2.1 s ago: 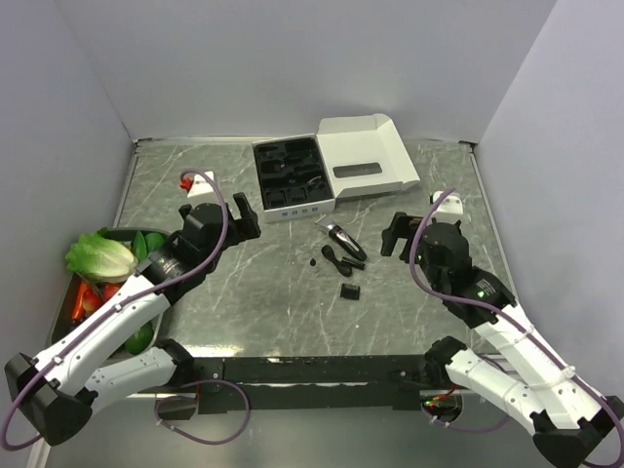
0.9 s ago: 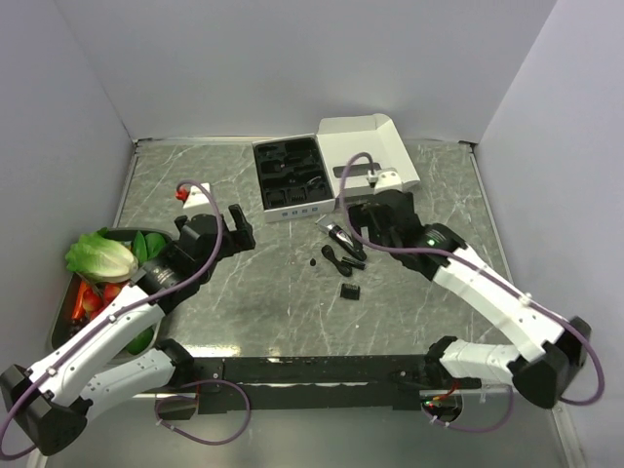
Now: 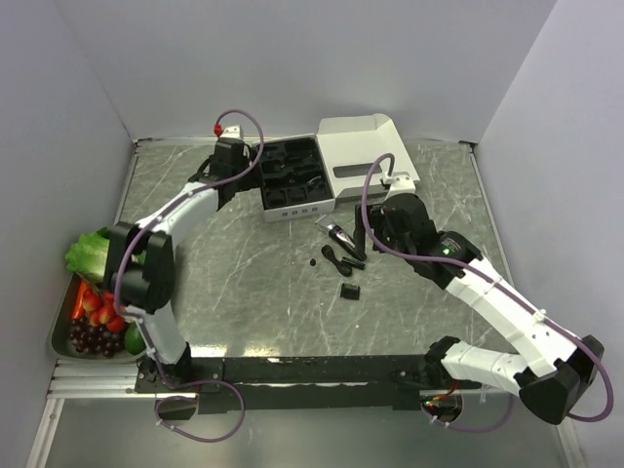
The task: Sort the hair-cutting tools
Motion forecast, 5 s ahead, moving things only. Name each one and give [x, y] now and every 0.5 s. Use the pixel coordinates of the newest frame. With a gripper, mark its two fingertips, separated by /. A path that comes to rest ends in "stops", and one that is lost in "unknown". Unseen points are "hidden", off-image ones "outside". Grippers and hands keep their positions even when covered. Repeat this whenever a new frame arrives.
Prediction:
open white box with black tray: [331, 168] [331, 168] [331, 168] [329, 170] [326, 172] [327, 175] [331, 180] stops
black and silver hair clipper: [343, 239] [343, 239] [343, 239] [343, 239] [343, 239] [347, 243] [357, 253] [363, 258] stops
robot's left gripper: [235, 182]/[259, 178] [252, 180]/[269, 178] [253, 187]/[264, 186] [254, 186]/[258, 186] [251, 191]/[253, 190] [258, 210]/[260, 209] [282, 236]/[293, 223] [262, 206]/[286, 187] [221, 172]/[248, 157] [233, 162]/[260, 153] [245, 178]/[269, 168]
robot's right gripper: [356, 233]/[390, 229] [352, 246]/[385, 241] [348, 250]/[380, 245] [346, 251]/[377, 245] [343, 253]/[374, 247] [344, 257]/[375, 251] [349, 260]/[380, 254] [361, 240]/[394, 243] [376, 225]/[406, 236] [367, 224]/[396, 236] [360, 218]/[388, 229]

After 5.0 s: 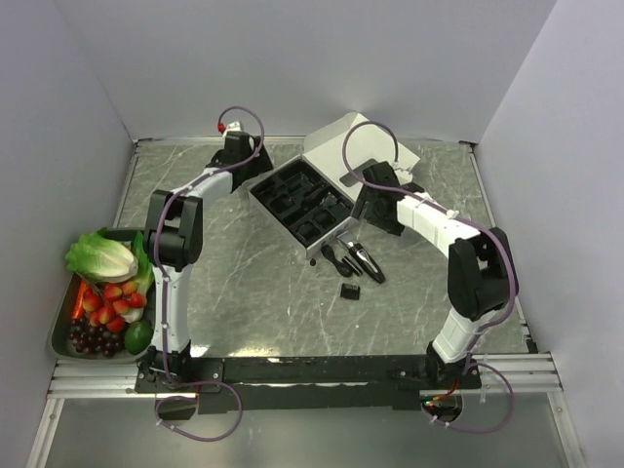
open white box with black tray: [333, 182] [334, 182] [330, 181] [328, 180] [328, 180] [328, 180] [318, 182] [307, 184] [286, 184] stops
coiled black cable: [336, 260] [338, 262] [338, 262] [338, 262] [338, 262] [338, 262] [343, 262] [349, 262] stops
robot's left gripper: [244, 174]/[269, 164] [243, 186]/[266, 175] [243, 196]/[265, 183] [231, 190]/[253, 176] [224, 153]/[247, 140] [228, 185]/[248, 178] [227, 201]/[246, 195] [230, 222]/[250, 215] [225, 243]/[247, 236] [221, 234]/[250, 224] [209, 227]/[240, 213]
robot's right gripper: [361, 218]/[389, 230] [358, 222]/[386, 233] [353, 219]/[381, 228] [353, 219]/[381, 227] [353, 219]/[381, 227] [352, 220]/[380, 227] [353, 218]/[381, 224] [354, 214]/[382, 215] [338, 198]/[365, 196] [335, 208]/[364, 205] [356, 245]/[387, 242]

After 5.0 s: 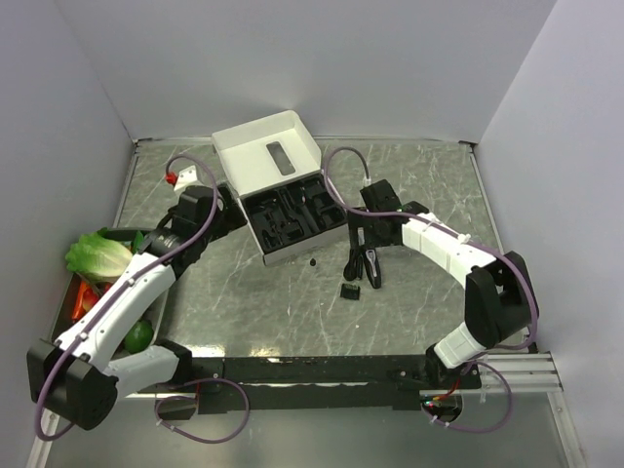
black and silver hair clipper: [371, 259] [371, 259] [371, 259] [376, 258] [363, 236] [331, 219] [312, 205] [308, 205] stops
robot's left gripper: [209, 227]/[240, 213] [211, 235]/[242, 222] [212, 236]/[243, 223] [213, 236]/[244, 224] [212, 236]/[243, 224] [212, 238]/[243, 227] [212, 239]/[243, 228] [211, 241]/[242, 229] stops
robot's right gripper: [356, 245]/[387, 242] [361, 251]/[387, 251] [364, 257]/[384, 256] [370, 255]/[383, 255] [358, 235]/[371, 233] [321, 211]/[333, 207] [303, 204]/[314, 199] [299, 206]/[310, 202] [301, 205]/[312, 201] [295, 206]/[313, 200] [295, 197]/[311, 192]

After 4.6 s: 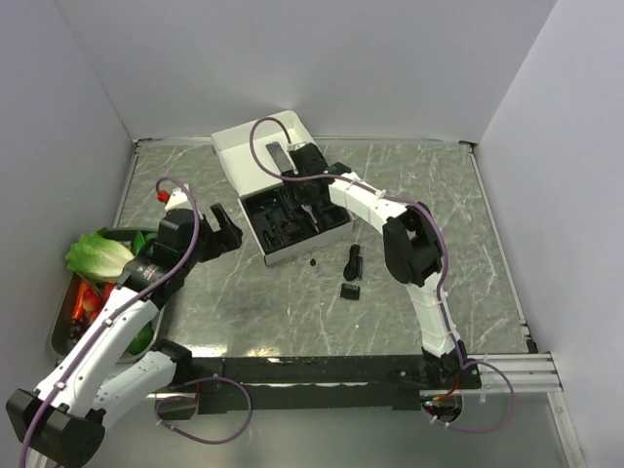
coiled black cable: [352, 262] [352, 262] [352, 262] [352, 262] [351, 262] [347, 258] [322, 234] [286, 210] [269, 213] stops
robot's left gripper: [208, 243]/[239, 231] [207, 243]/[239, 232] [206, 242]/[237, 231] [206, 244]/[236, 233] [204, 245]/[235, 234] [204, 248]/[235, 237] [203, 249]/[234, 238] [200, 250]/[230, 238] [199, 254]/[230, 242] stops
robot's right gripper: [293, 205]/[312, 199] [298, 196]/[312, 192] [335, 230]/[353, 227] [343, 258]/[358, 257] [342, 263]/[354, 263] [349, 263]/[349, 263] [320, 221]/[320, 221] [282, 213]/[283, 213] [261, 203]/[262, 203] [259, 204]/[262, 205] [257, 202]/[266, 205]

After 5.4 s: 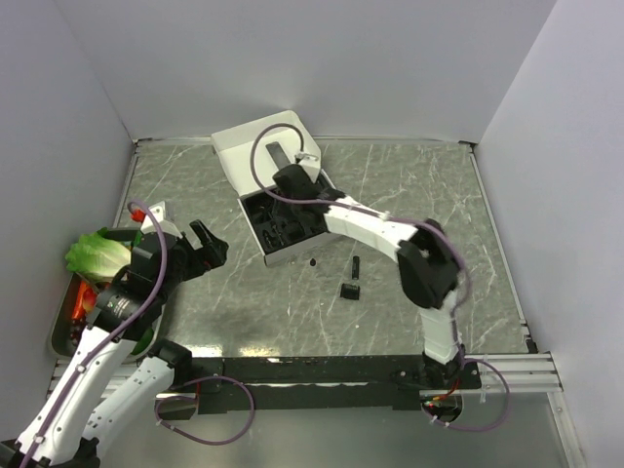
small black cylindrical stick: [356, 267] [356, 267] [356, 267] [356, 267] [350, 267] [334, 263] [322, 260] [317, 259] [320, 260] [342, 268] [366, 269]
robot's right gripper: [277, 206]/[289, 208] [338, 240]/[353, 241] [361, 258]/[376, 258] [366, 272]/[379, 272] [356, 275]/[368, 276] [346, 269]/[359, 271] [337, 266]/[354, 269] [315, 245]/[331, 249] [318, 254]/[325, 255] [347, 259]/[348, 260] [372, 262]/[374, 264]

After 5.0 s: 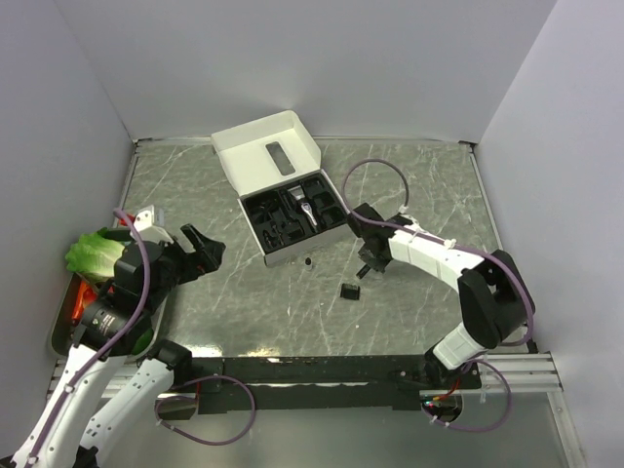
robot's right gripper: [372, 262]/[374, 264] [380, 256]/[382, 259] [369, 251]/[374, 264] [349, 228]/[376, 230] [346, 263]/[364, 241] [359, 276]/[368, 252] [362, 282]/[370, 262] [365, 276]/[367, 272] [359, 242]/[362, 238] [307, 194]/[311, 191] [292, 199]/[296, 197]

